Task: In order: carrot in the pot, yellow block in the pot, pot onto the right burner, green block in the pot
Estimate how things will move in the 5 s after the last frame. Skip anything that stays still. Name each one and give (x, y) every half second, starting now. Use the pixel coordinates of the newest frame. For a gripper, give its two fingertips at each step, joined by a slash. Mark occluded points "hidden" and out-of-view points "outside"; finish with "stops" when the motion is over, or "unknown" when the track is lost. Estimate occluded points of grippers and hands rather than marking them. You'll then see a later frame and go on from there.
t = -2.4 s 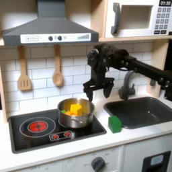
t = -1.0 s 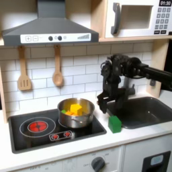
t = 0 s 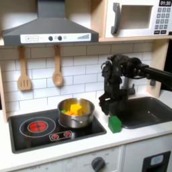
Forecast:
gripper: (106, 112)/(118, 107) (109, 114)/(121, 110) (110, 117)/(122, 113) (108, 118)/(120, 114) (108, 118)/(120, 114) (107, 117)/(120, 113) (107, 116)/(119, 112) (107, 118)/(119, 114) (107, 123)/(119, 119) (104, 126)/(117, 123) (104, 128)/(116, 124)

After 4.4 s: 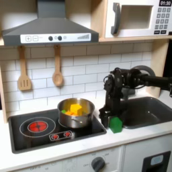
green block: (116, 124) (116, 124) (116, 124) (116, 124) (116, 125) (117, 125) (118, 121) (119, 116) (120, 114) (118, 112) (122, 112)
gripper: (105, 125)/(117, 122) (104, 128)/(116, 125) (105, 128)/(117, 125) (105, 128)/(117, 125) (110, 128)/(116, 126) (110, 127)/(117, 125) (110, 121)/(116, 119) (113, 117)/(119, 115) (114, 116)/(120, 114) (113, 114)/(119, 112) (117, 116)/(123, 113)

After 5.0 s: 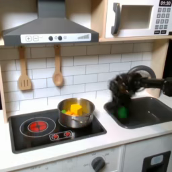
green block: (122, 112) (128, 119) (129, 120) (129, 120) (127, 118) (126, 110) (124, 99) (118, 90) (110, 85) (99, 88) (88, 91)
gripper: (117, 116)/(123, 113) (123, 120)/(128, 117) (122, 122)/(128, 119) (121, 122)/(127, 120) (120, 118)/(126, 115) (120, 109)/(126, 107) (117, 98)/(123, 96) (112, 88)/(118, 86) (104, 82)/(110, 80) (94, 84)/(100, 82) (80, 90)/(86, 88)

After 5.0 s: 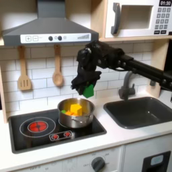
green block: (88, 91) (87, 95) (85, 99) (85, 104) (85, 109) (84, 112) stops
gripper: (80, 90)/(86, 88) (76, 98)/(83, 95) (78, 99)/(84, 96) (78, 104)/(84, 102) (77, 107)/(84, 104) (75, 111)/(87, 106) (76, 101)/(89, 97) (81, 83)/(94, 80) (78, 75)/(91, 72) (70, 71)/(84, 67) (69, 61)/(74, 59)

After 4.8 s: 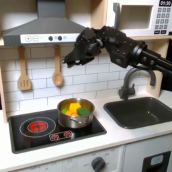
gripper: (69, 63)/(79, 60) (64, 61)/(65, 61) (56, 55)/(57, 55) (52, 55)/(61, 54) (48, 53)/(64, 52) (50, 49)/(63, 48) (56, 46)/(57, 45) (56, 45)/(56, 45) (58, 43)/(58, 43) (60, 40)/(60, 40) (60, 40)/(60, 40)

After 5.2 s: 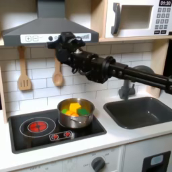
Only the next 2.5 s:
gripper: (62, 38)/(62, 38) (72, 32)/(72, 32) (68, 39)/(68, 39) (67, 51)/(67, 51) (69, 58)/(69, 58) (65, 62)/(73, 61)

